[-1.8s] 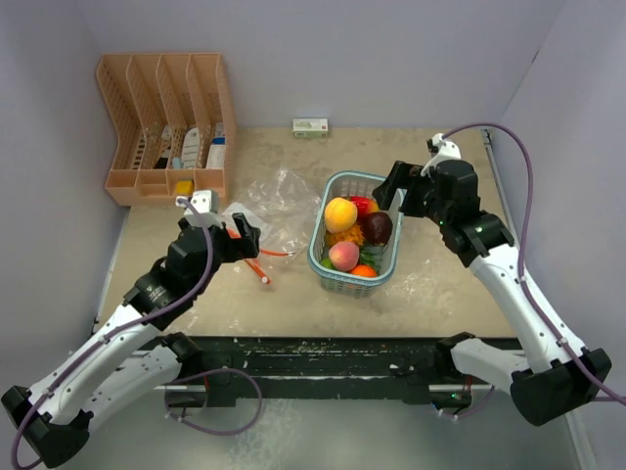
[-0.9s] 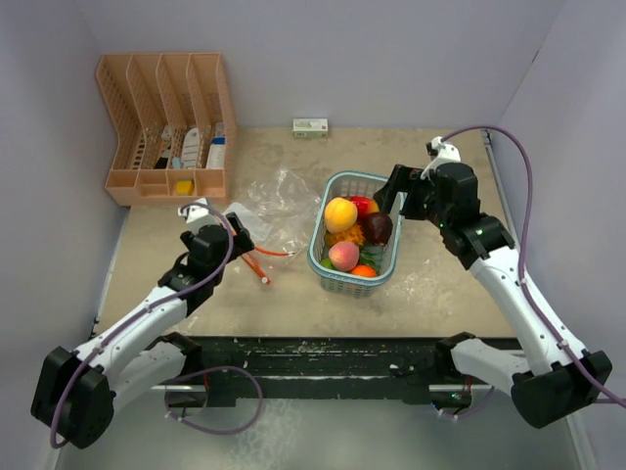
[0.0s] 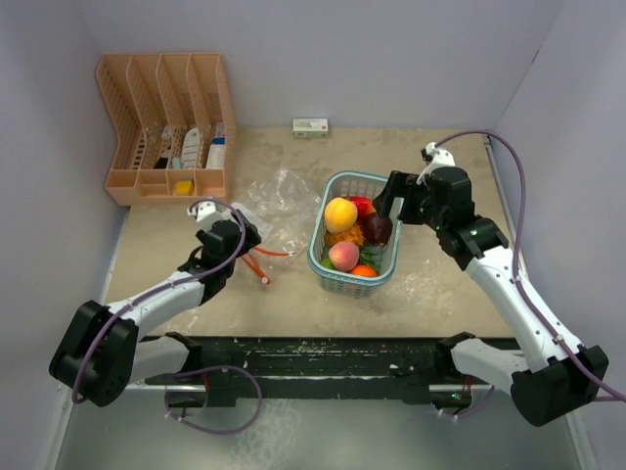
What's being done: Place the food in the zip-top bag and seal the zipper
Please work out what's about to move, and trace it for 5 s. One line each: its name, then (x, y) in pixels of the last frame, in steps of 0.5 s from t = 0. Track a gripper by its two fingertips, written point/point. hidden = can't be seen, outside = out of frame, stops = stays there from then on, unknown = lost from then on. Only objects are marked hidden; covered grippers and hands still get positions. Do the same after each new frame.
clear zip-top bag with orange zipper: (274, 213) (275, 213) (276, 212) (268, 210) (265, 210) (262, 210) (260, 209) stops
robot's left gripper: (231, 238)/(253, 226) (235, 238)/(255, 227) (245, 229)/(250, 227) (246, 212)/(246, 212) (250, 203)/(250, 203) stops
robot's right gripper: (374, 201)/(407, 204) (373, 202)/(406, 204) (373, 204)/(405, 207) (372, 204)/(403, 202) (300, 233)/(324, 218) (268, 242)/(283, 227) (260, 247)/(272, 235) (264, 242)/(275, 233) (260, 242)/(273, 230) (262, 233)/(276, 223) (258, 237)/(270, 226)

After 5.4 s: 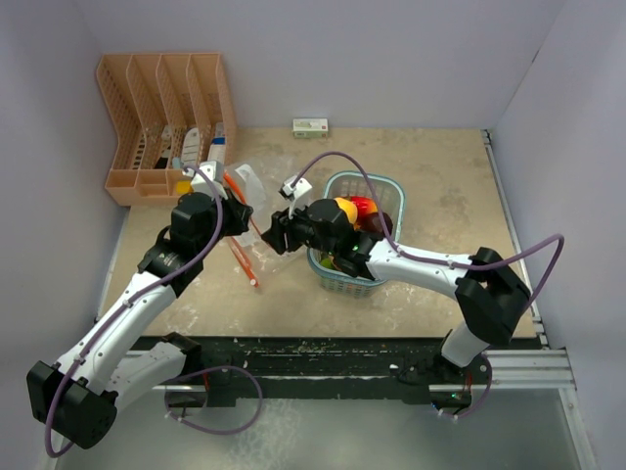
clear zip-top bag with orange zipper: (259, 205) (258, 210) (255, 217) (254, 219) (254, 223) stops
robot's left gripper: (250, 207)/(250, 207) (250, 208)/(250, 208) (251, 208)/(251, 208) (252, 209)/(253, 209) (251, 214)/(254, 213) (248, 219)/(259, 219) stops
robot's right gripper: (263, 235)/(275, 225) (268, 234)/(282, 225) (264, 244)/(275, 232) (255, 255)/(264, 243) (265, 243)/(270, 238) (260, 246)/(272, 234) (256, 252)/(268, 240) (249, 254)/(262, 242) (253, 254)/(262, 247) (255, 245)/(265, 239) (250, 245)/(259, 239)

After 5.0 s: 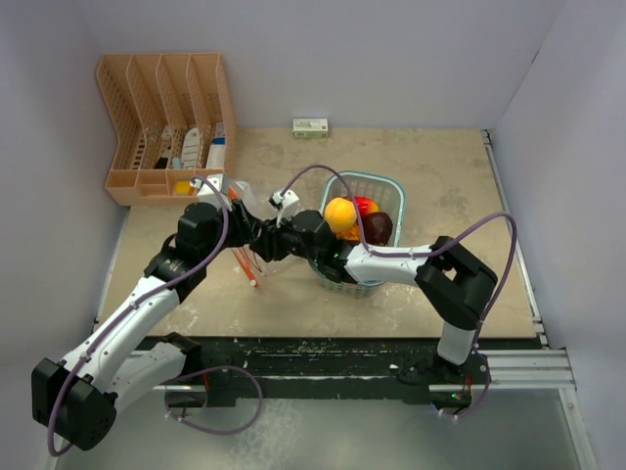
clear zip-top bag with orange zipper: (253, 226) (253, 223) (251, 221) (250, 220) (250, 220) (250, 212) (250, 211) (247, 207) (243, 204) (243, 204) (249, 206)
robot's left gripper: (246, 222)/(260, 221) (247, 221)/(261, 220) (230, 226)/(250, 224) (231, 237)/(246, 234) (241, 230)/(252, 228) (251, 230)/(251, 230) (234, 223)/(234, 223) (222, 218)/(222, 218) (228, 217)/(228, 217) (232, 218)/(232, 218) (222, 217)/(222, 217)
robot's right gripper: (250, 246)/(259, 240) (257, 239)/(259, 238) (263, 236)/(263, 236) (264, 236)/(264, 236) (264, 235)/(264, 235) (264, 231)/(264, 231) (285, 226)/(285, 226) (292, 219)/(307, 216) (241, 216)/(259, 205) (232, 212)/(250, 205) (273, 209)/(274, 209)

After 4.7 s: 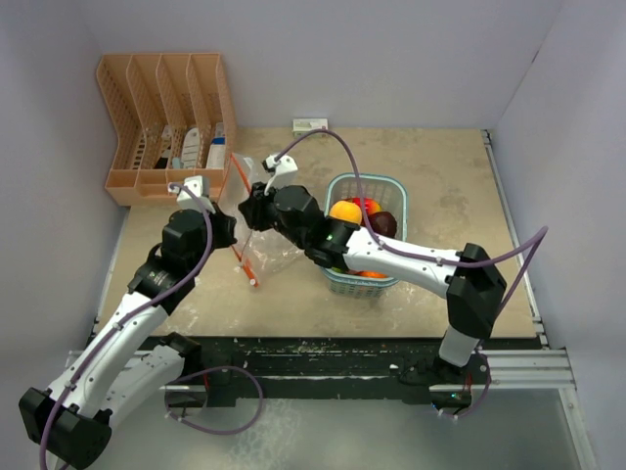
clear zip-top bag with orange zipper: (244, 204) (253, 207) (233, 211) (229, 219) (234, 223) (236, 221) (237, 219) (238, 218) (240, 218) (241, 215) (251, 216)
yellow round fruit: (345, 216) (345, 216) (345, 216) (345, 216) (345, 216) (345, 216) (345, 216) (326, 212) (284, 217) (260, 214) (262, 215)
robot's left gripper: (233, 218)/(233, 218) (211, 218)/(214, 217) (191, 206)/(192, 206) (214, 228)/(214, 228) (222, 224)/(222, 224) (225, 222)/(225, 222) (226, 221)/(226, 221) (227, 221)/(227, 221) (231, 223)/(231, 223) (233, 223)/(233, 223) (250, 217)/(250, 217)
robot's right gripper: (239, 206)/(246, 203) (294, 210)/(294, 210) (272, 215)/(272, 215) (256, 226)/(275, 221) (269, 218)/(305, 211) (337, 209)/(373, 211) (333, 217)/(366, 218) (343, 210)/(369, 210) (253, 253)/(271, 240) (238, 229)/(258, 218) (257, 220)/(286, 210)

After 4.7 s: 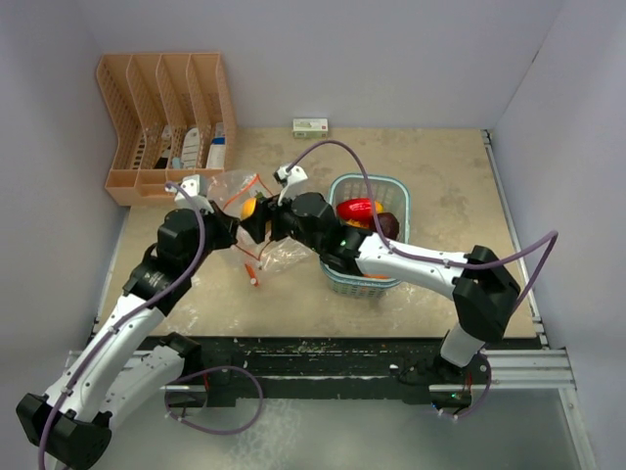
clear zip-top bag with orange zipper: (243, 214) (258, 217) (269, 218) (267, 218) (262, 214) (252, 210) (243, 217) (251, 233) (243, 227) stops
yellow round fruit: (255, 212) (267, 216) (276, 219) (272, 219) (269, 219) (249, 226) (217, 240) (232, 243) (226, 247) stops
robot's left gripper: (238, 219)/(238, 219) (258, 218)/(258, 218) (259, 219)/(259, 219) (257, 218)/(257, 218) (215, 208)/(215, 208) (207, 202)/(207, 202) (225, 204)/(225, 204) (237, 227)/(237, 227) (237, 222)/(237, 222) stops
robot's right gripper: (245, 221)/(267, 211) (261, 223)/(294, 211) (273, 209)/(306, 197) (288, 215)/(291, 214) (302, 201)/(302, 201) (282, 198)/(282, 198) (278, 208)/(282, 207) (291, 230)/(318, 219) (347, 208)/(383, 208) (351, 210)/(386, 210) (344, 198)/(376, 206)

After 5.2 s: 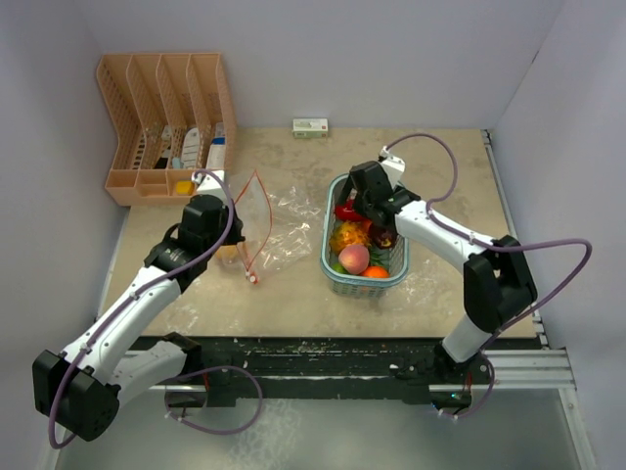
red and yellow mango: (356, 211) (351, 208) (352, 206) (354, 205) (358, 207) (362, 211) (367, 209) (353, 199) (312, 200) (263, 212) (257, 227)
light blue plastic basket: (365, 235) (364, 231) (368, 229) (372, 228) (375, 230) (378, 233) (381, 237) stops
pink peach: (354, 258) (353, 255) (359, 253) (366, 252) (366, 254) (365, 257) (368, 260) stops
dark purple fruit: (382, 232) (379, 228) hidden hidden hidden (393, 230) stops
robot's right gripper: (345, 199)/(376, 211) (342, 192)/(370, 208) (355, 198)/(369, 207) (366, 207)/(367, 207) (346, 206)/(373, 220) (347, 206)/(365, 216) (359, 203)/(376, 212) (363, 198)/(383, 203) (276, 232)/(291, 223) (254, 228)/(268, 219) (257, 218)/(277, 209)

